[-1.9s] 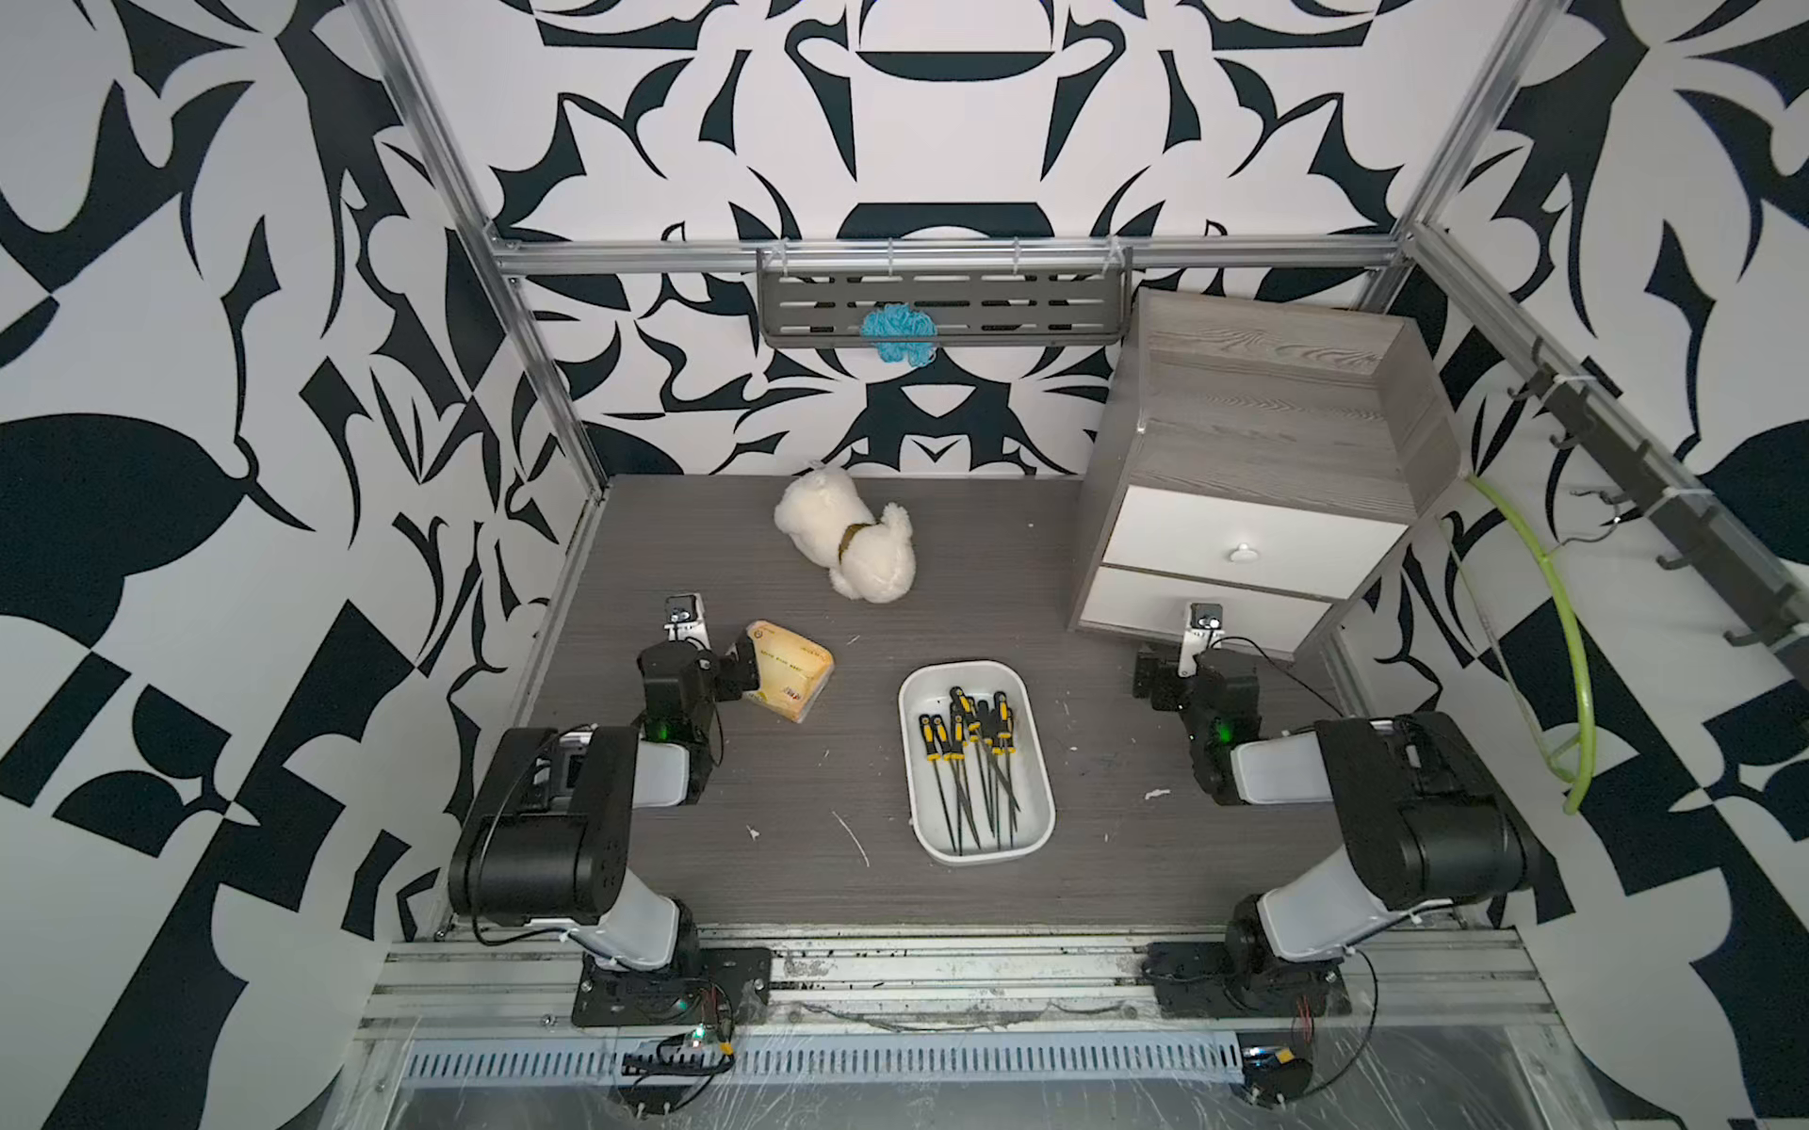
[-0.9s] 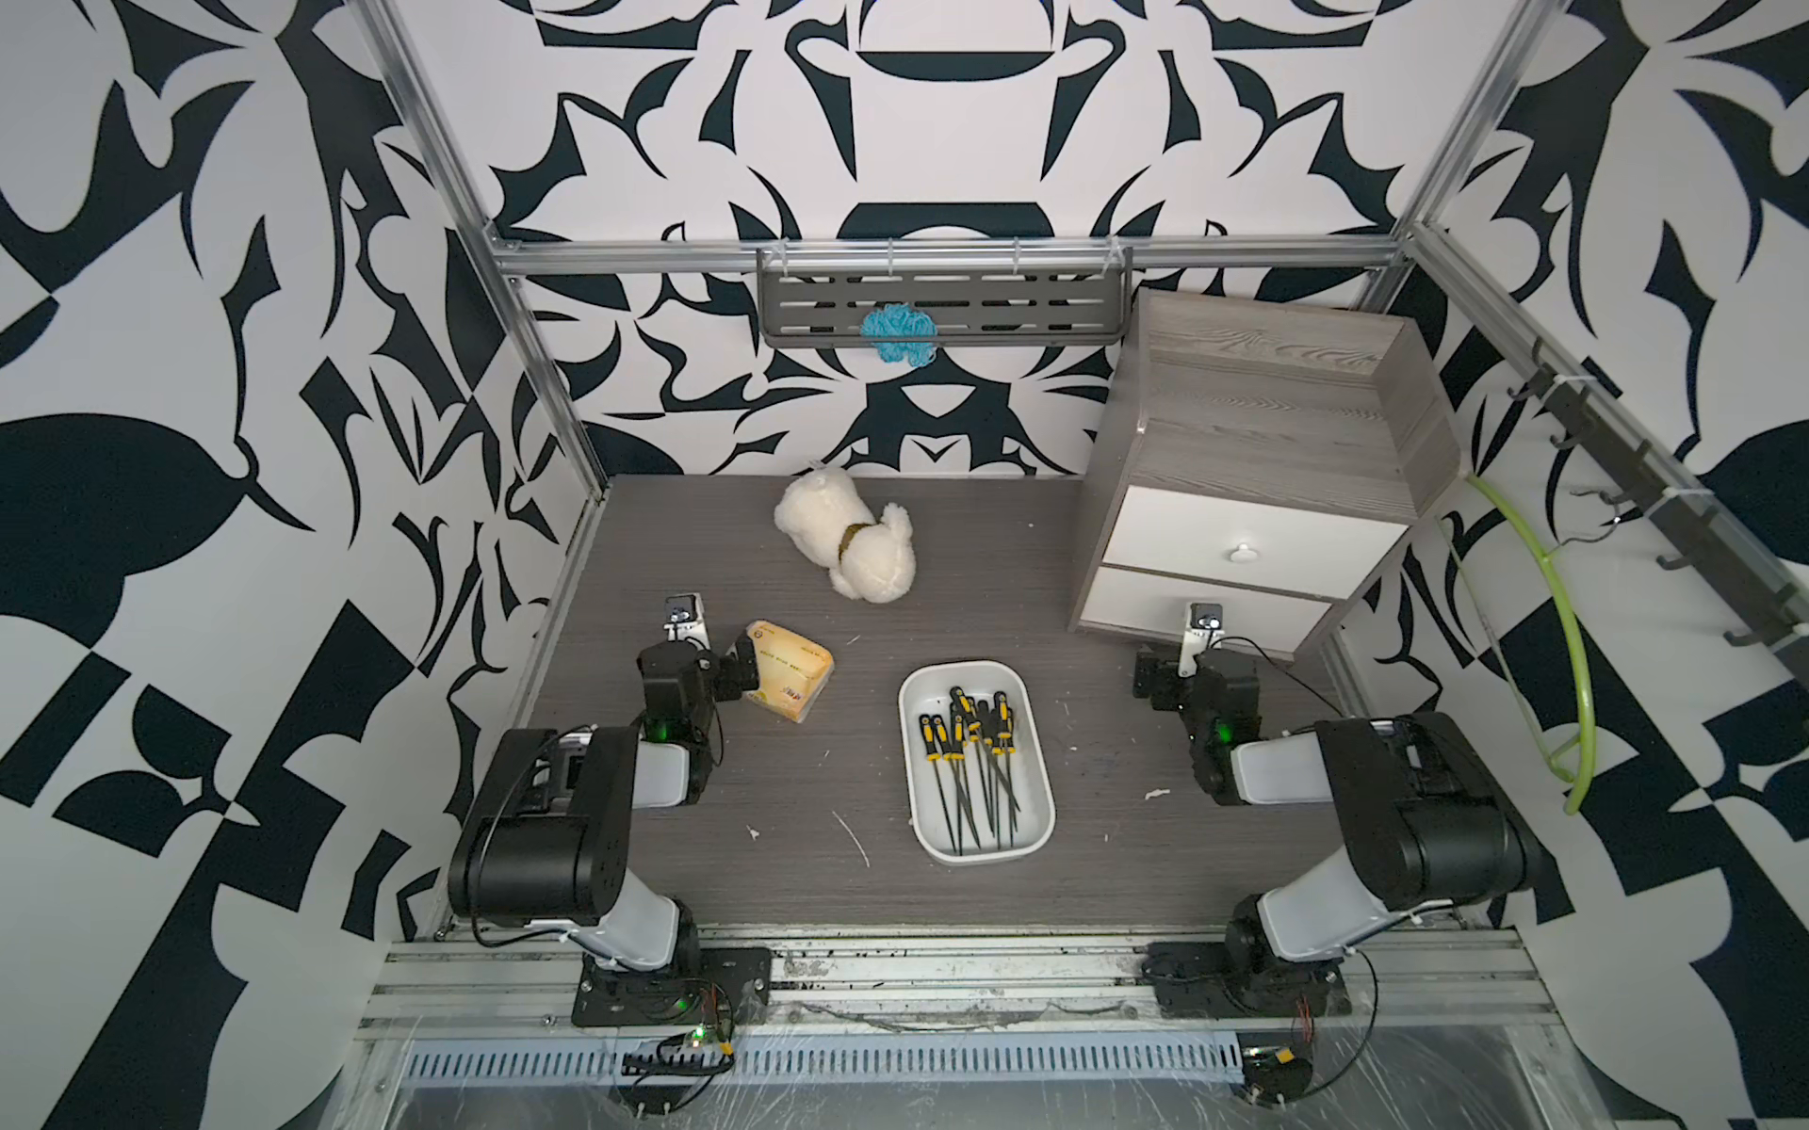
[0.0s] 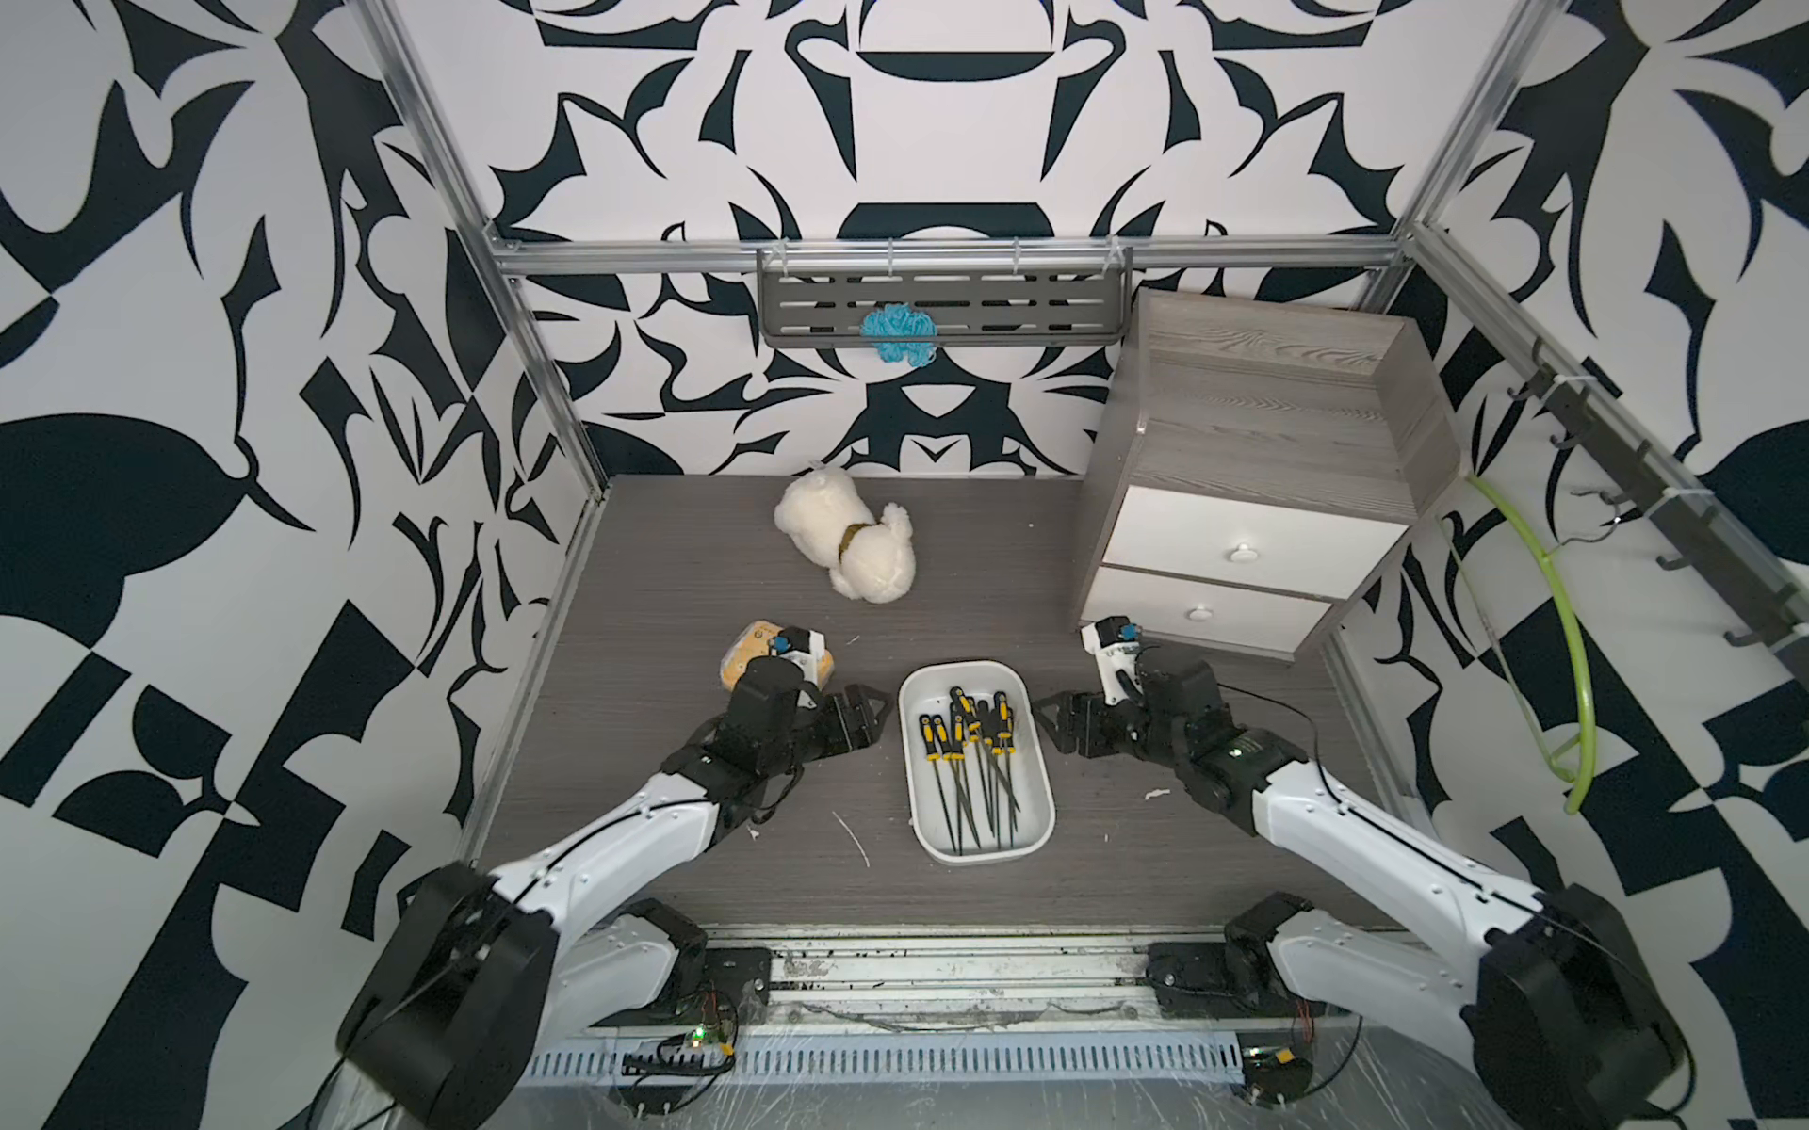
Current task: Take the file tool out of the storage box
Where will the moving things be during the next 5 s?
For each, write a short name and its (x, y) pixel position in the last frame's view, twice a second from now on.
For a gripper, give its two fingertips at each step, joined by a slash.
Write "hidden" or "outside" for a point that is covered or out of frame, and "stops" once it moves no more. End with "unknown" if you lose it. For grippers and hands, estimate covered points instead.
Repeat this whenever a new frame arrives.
file with black and yellow handle: (967, 754) (966, 754) (965, 752) (960, 744) (951, 736) (950, 734) (950, 734) (950, 734) (953, 734) (956, 729) (961, 709)
left gripper: (885, 695)/(879, 723) (914, 714)/(909, 735) (908, 709)/(902, 726) (904, 694)/(899, 709) (904, 683)/(899, 697) (900, 642)/(892, 668) (912, 648)/(902, 678) (919, 656)/(908, 687) stops
right gripper: (1035, 703)/(1043, 729) (1019, 727)/(1028, 749) (1015, 732)/(1023, 749) (1008, 727)/(1015, 741) (1000, 714)/(1005, 731) (991, 669)/(1003, 693) (957, 671)/(975, 697) (936, 679)/(960, 698) (936, 689)/(952, 697) (938, 678)/(951, 686) (941, 647)/(950, 658)

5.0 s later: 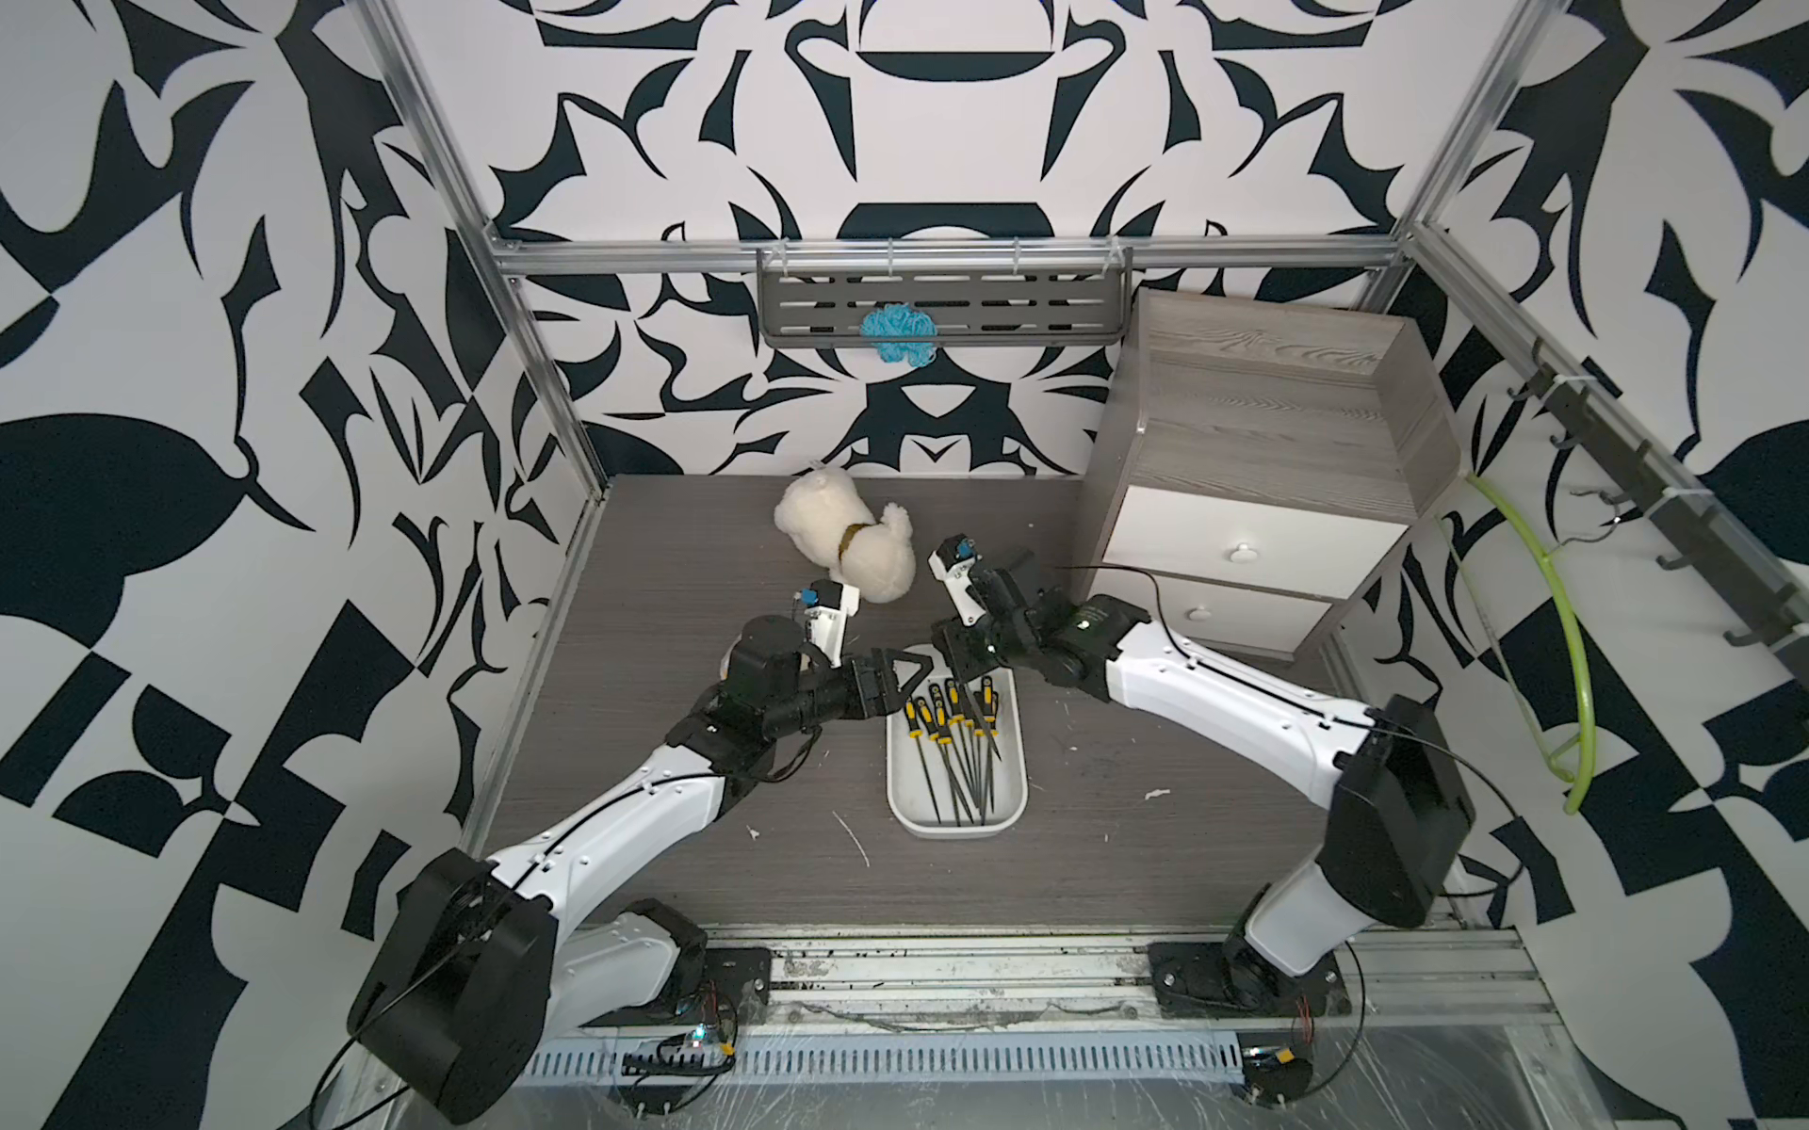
file with black and yellow handle: (961, 709) (961, 655) (941, 644) (924, 642) (906, 639) (888, 674) (870, 733) (866, 759) stops
left gripper: (933, 655)/(922, 686) (961, 675)/(953, 703) (955, 678)/(950, 695) (936, 682)/(932, 695) (918, 685)/(914, 695) (896, 716)/(893, 726) (872, 766)/(869, 779) (866, 780)/(859, 795) (873, 770)/(859, 788) (873, 758)/(851, 778) (845, 732)/(807, 753)
right gripper: (941, 647)/(950, 658) (944, 593)/(947, 607) (930, 588)/(933, 602) (943, 592)/(952, 613) (956, 597)/(970, 625) (960, 625)/(977, 655) (959, 669)/(976, 698) (947, 691)/(967, 718) (928, 698)/(953, 724) (913, 703)/(941, 729) (913, 703)/(941, 729)

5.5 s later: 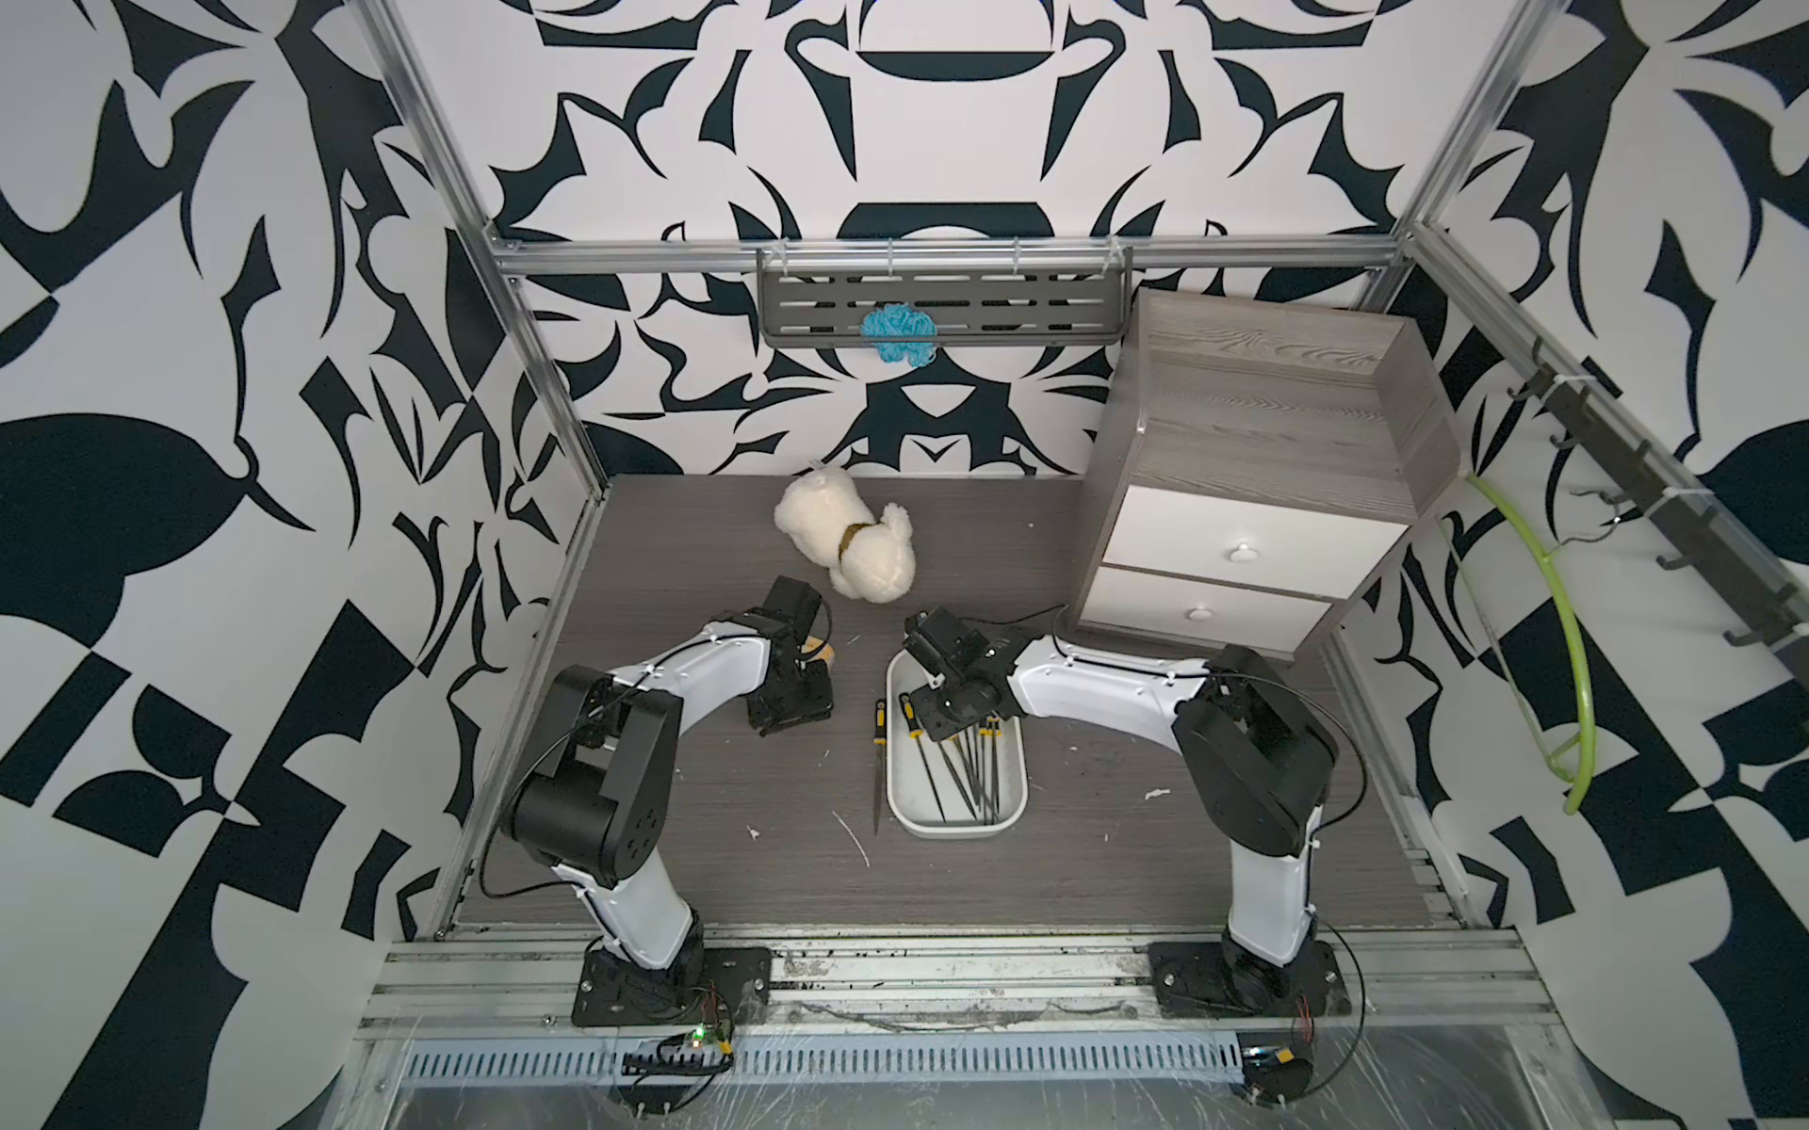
file with black and yellow handle: (953, 757) (953, 757) (953, 757) (953, 757) (953, 757) (953, 757) (953, 757) (953, 754) (954, 749) (954, 739) (946, 712)
left gripper: (817, 706)/(763, 729) (820, 689)/(760, 718) (865, 655)/(854, 684) (892, 683)/(881, 711) (890, 688)/(879, 717) (893, 691)/(881, 719) (898, 694)/(886, 722) (899, 695)/(887, 723) (900, 695)/(889, 723) stops
right gripper: (913, 703)/(941, 729) (924, 698)/(947, 723) (933, 681)/(955, 709) (915, 676)/(938, 704) (917, 687)/(941, 711) (917, 696)/(942, 716) (916, 699)/(940, 718) (917, 704)/(937, 718) (920, 706)/(934, 716) (922, 696)/(932, 705) (921, 657)/(928, 669)

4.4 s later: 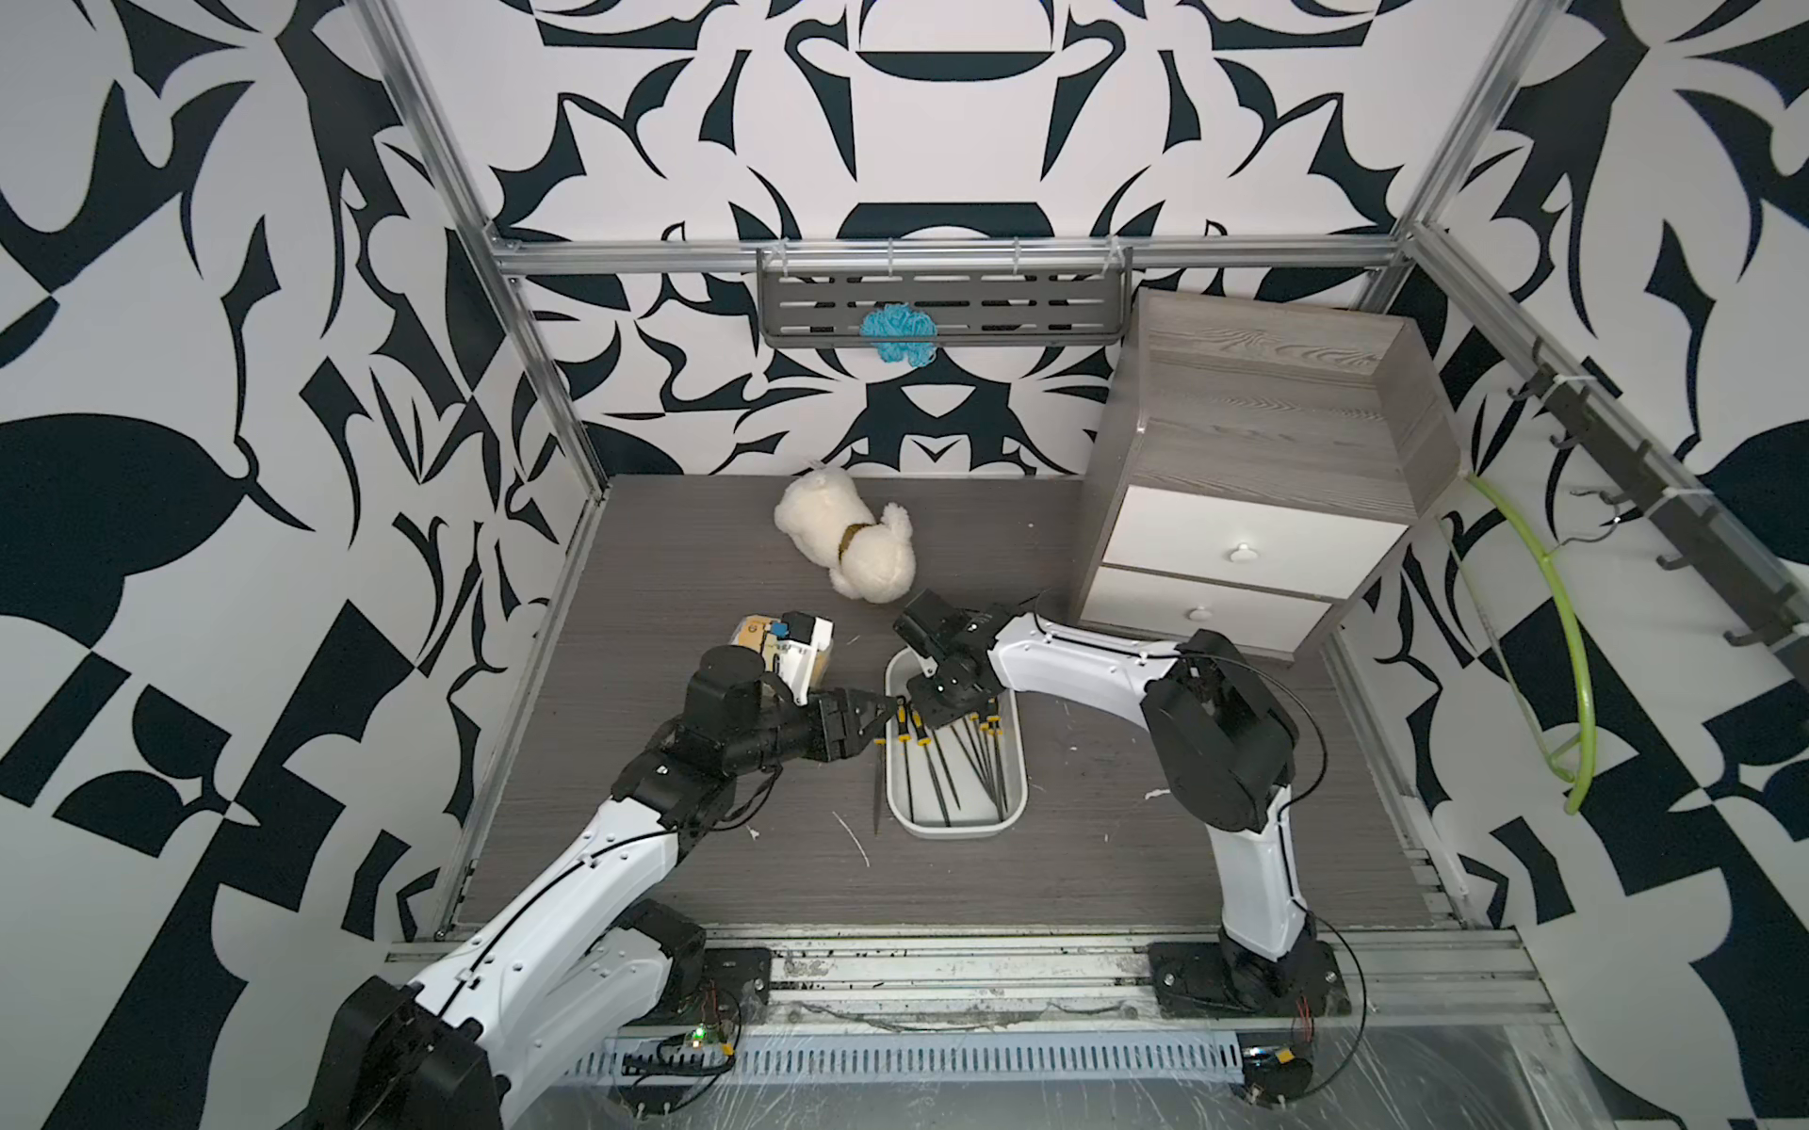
file with black and yellow handle: (955, 746) (950, 719) (932, 690) (915, 663) (915, 660) (911, 656) (874, 694) (840, 749) (845, 760) stops
left gripper: (902, 695)/(890, 723) (907, 692)/(898, 721) (925, 701)/(915, 728) (940, 710)/(929, 733) (929, 717)/(925, 728) (918, 719)/(916, 729) (878, 752)/(874, 762) (843, 799)/(837, 807) (848, 808)/(841, 817) (853, 811)/(840, 822) (872, 761)/(855, 783)
right gripper: (922, 706)/(933, 715) (922, 666)/(930, 678) (917, 632)/(923, 644) (912, 601)/(915, 615) (911, 602)/(916, 622) (918, 615)/(927, 641) (944, 640)/(957, 667) (971, 667)/(985, 693) (963, 680)/(979, 705) (949, 693)/(967, 718) (928, 699)/(949, 723)

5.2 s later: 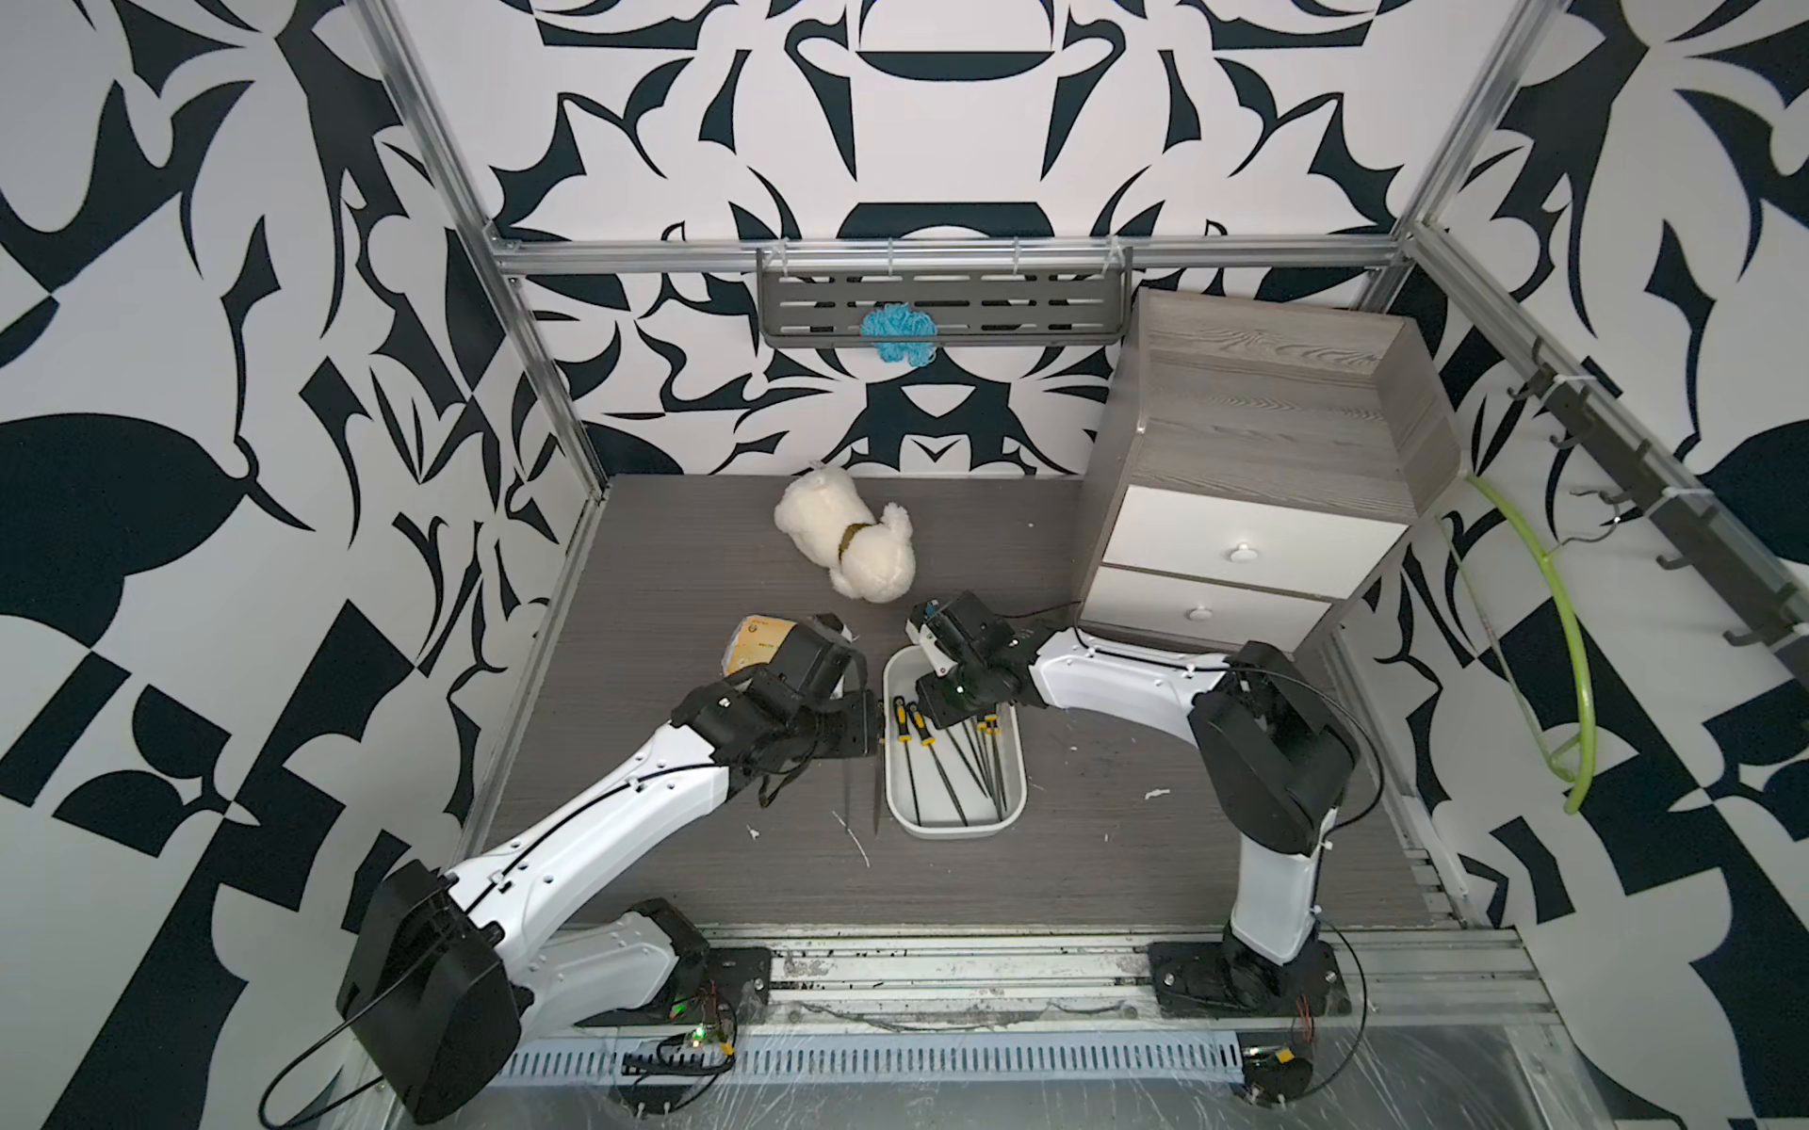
file with black and yellow handle: (955, 740) (955, 740) (955, 739) (954, 718) (975, 675) (965, 673) (958, 678) (950, 679) (905, 707) (820, 771) (817, 785)
left gripper: (885, 718)/(871, 746) (904, 695)/(893, 729) (900, 690)/(891, 724) (919, 700)/(907, 730) (961, 709)/(947, 737) (992, 727)/(979, 747) (989, 730)/(982, 742) (972, 732)/(969, 740) (919, 757)/(914, 764) (820, 819)/(811, 825) (817, 831)/(808, 833)
right gripper: (916, 698)/(939, 720) (910, 709)/(933, 729) (913, 707)/(927, 718) (923, 673)/(933, 685) (961, 633)/(964, 647) (954, 637)/(960, 651) (950, 643)/(957, 660) (957, 642)/(969, 670) (965, 650)/(980, 679) stops

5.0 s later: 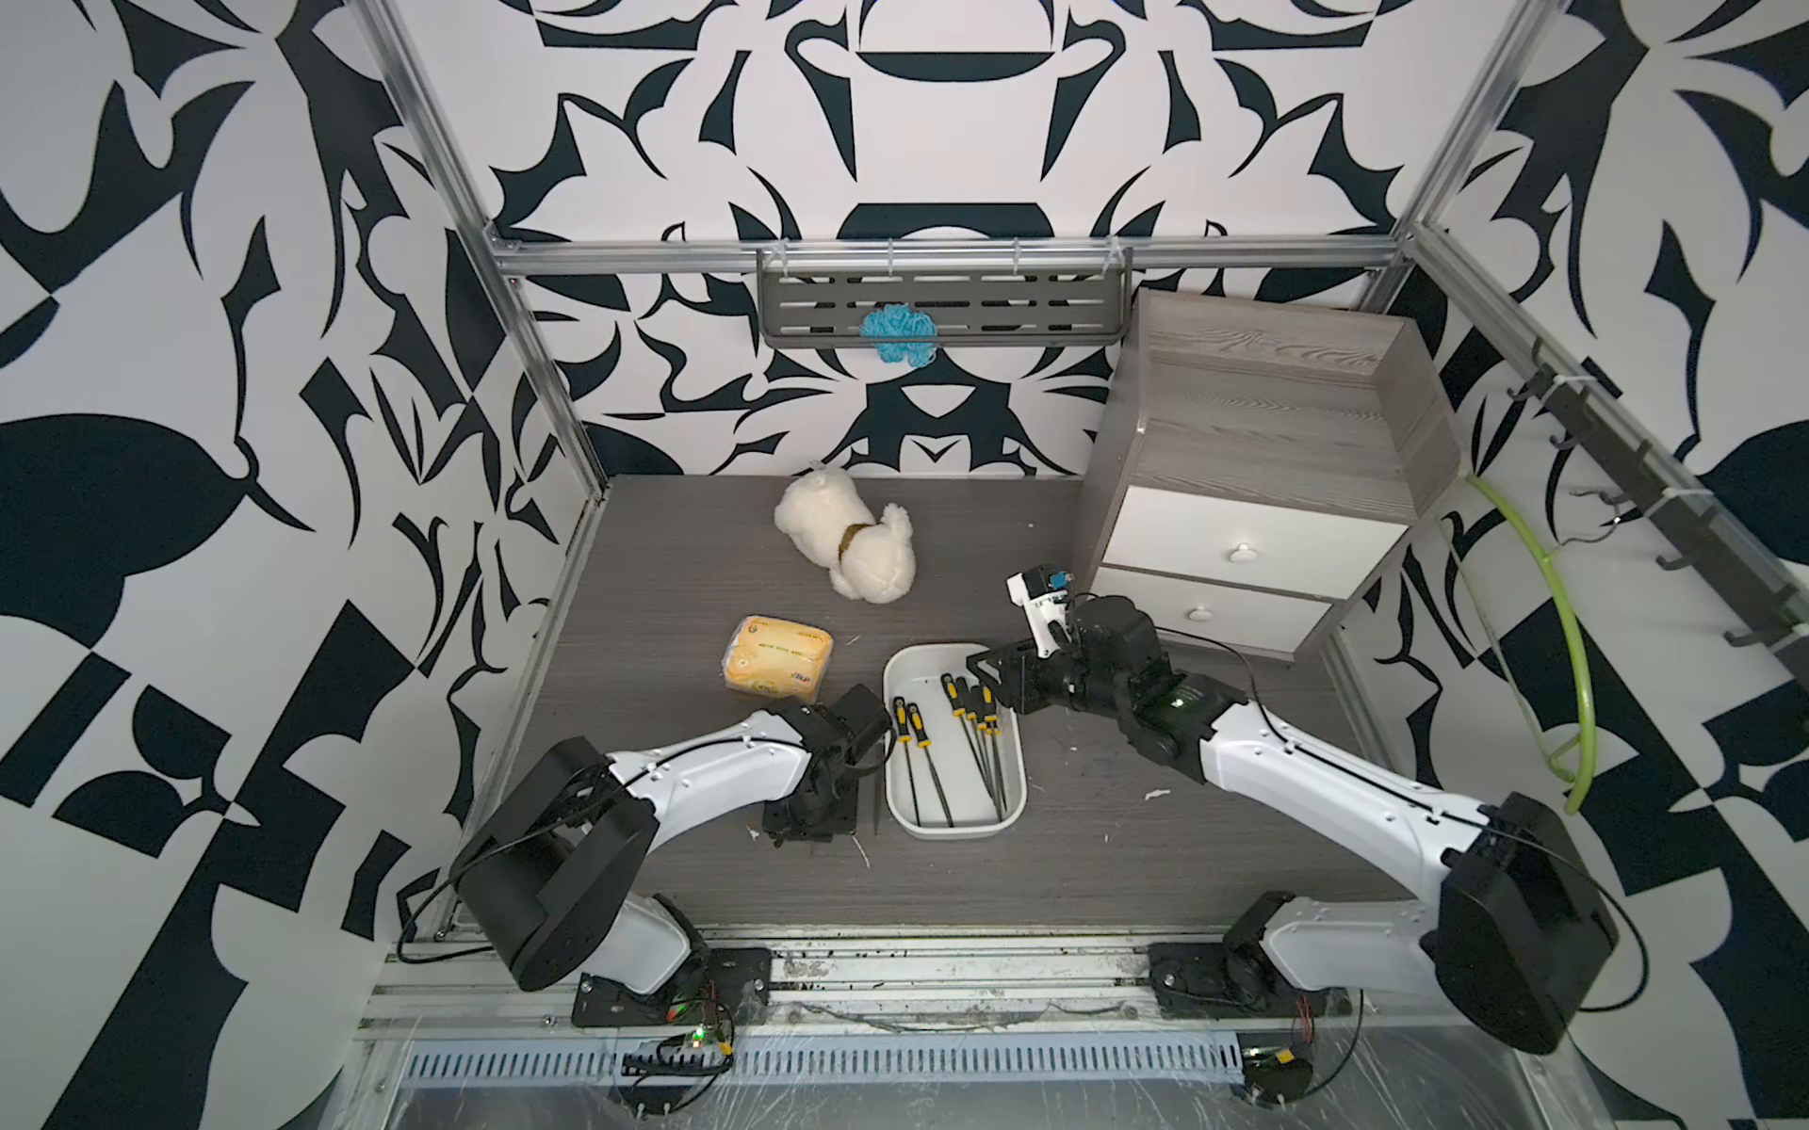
file with black and yellow handle: (930, 763) (930, 763) (930, 763) (930, 763) (930, 763) (930, 763) (932, 762) (947, 760) (943, 718) (954, 666) (946, 664)
left gripper: (817, 831)/(808, 833) (817, 822)/(806, 822) (825, 820)/(795, 822) (840, 785)/(811, 797) (860, 729)/(843, 754) (880, 704)/(869, 735) (899, 706)/(887, 734) (896, 706)/(885, 734) (919, 699)/(907, 730) (958, 711)/(944, 736) (977, 726)/(965, 744)
right gripper: (967, 658)/(984, 689) (967, 658)/(984, 689) (967, 658)/(984, 689) (947, 674)/(967, 704) (915, 701)/(938, 728) (899, 714)/(925, 737) (902, 718)/(924, 736) (907, 718)/(919, 729) (913, 667)/(923, 679) (946, 613)/(952, 627) (940, 613)/(945, 627)

